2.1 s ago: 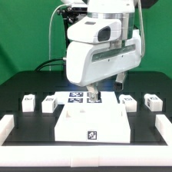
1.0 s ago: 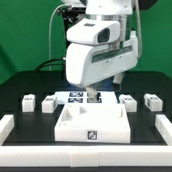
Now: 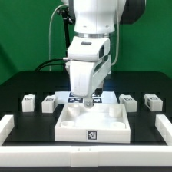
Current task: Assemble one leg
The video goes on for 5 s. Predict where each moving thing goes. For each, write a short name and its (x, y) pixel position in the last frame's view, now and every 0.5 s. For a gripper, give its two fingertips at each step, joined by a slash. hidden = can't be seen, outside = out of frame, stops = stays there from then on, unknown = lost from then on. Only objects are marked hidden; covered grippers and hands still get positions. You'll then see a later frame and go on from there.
white square tabletop: (93, 123) (93, 123) (93, 123) (92, 122) (91, 122) (91, 122) (100, 125) (123, 129) (125, 130) (127, 131) (128, 132)
gripper: (90, 106)/(97, 96) (95, 107)/(100, 96) (94, 114)/(96, 102) (92, 115)/(94, 103) (93, 110)/(93, 108) (93, 109)/(93, 108) (98, 113)/(98, 111) (115, 116)/(115, 114) (117, 116)/(117, 115) (121, 119)/(121, 118) (121, 120)/(121, 118)

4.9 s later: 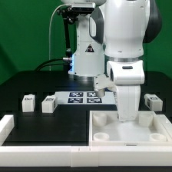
gripper: (121, 120)/(121, 118) (122, 122)/(120, 117) (122, 126)/(119, 113) (122, 112)/(120, 102) (123, 103)/(124, 94) (119, 101)/(136, 95) (134, 97)/(157, 95) (145, 96)/(168, 93) (138, 96)/(159, 93) (141, 93)/(162, 91) (143, 98)/(164, 96)

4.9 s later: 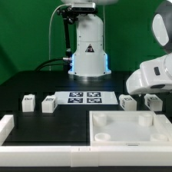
white table leg with tags: (153, 102) (153, 102) (153, 102) (152, 102) (148, 88) (146, 85) (146, 84) (146, 82) (146, 87) (149, 91) (156, 93)
gripper: (144, 96)/(164, 94) (142, 103)/(163, 101) (145, 103)/(160, 102) (148, 103)/(157, 102) (143, 87)/(152, 86) (143, 86)/(153, 85) (142, 84)/(152, 84) (142, 81)/(153, 79) (142, 85)/(154, 83) (140, 89)/(152, 87) (151, 87)/(163, 85)

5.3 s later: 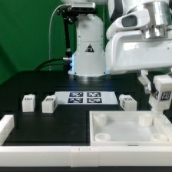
white table leg with tags: (161, 95) (162, 100) (163, 105) (164, 111) (163, 116) (162, 118) (161, 120) stops
gripper: (154, 92)/(167, 90) (155, 99)/(168, 97) (156, 106)/(170, 105) (155, 110)/(168, 108) (155, 113)/(168, 111) (154, 117)/(168, 116) (153, 117)/(166, 116) (145, 119)/outside (147, 106)/outside (146, 110)/outside (146, 110)/outside

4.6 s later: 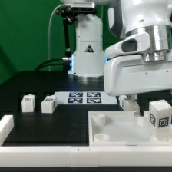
gripper: (146, 110)/outside (146, 110)/outside (144, 114)/outside (147, 106)/outside (150, 108)/outside (149, 114)/outside (149, 116)/outside (156, 115)/(170, 112) (154, 114)/(169, 113) (154, 111)/(168, 114) (168, 110)/outside

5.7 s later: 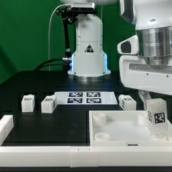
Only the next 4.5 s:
white table leg with tags: (158, 119) (158, 119) (157, 119) (160, 119) (160, 119) (161, 120) (161, 120) stops
gripper: (150, 112)/outside (143, 114)/outside (146, 115)/outside (153, 114)/(169, 113) (154, 114)/(169, 114) (157, 113)/(170, 116) (157, 113)/(170, 117) (147, 115)/outside (145, 118)/outside (144, 119)/outside

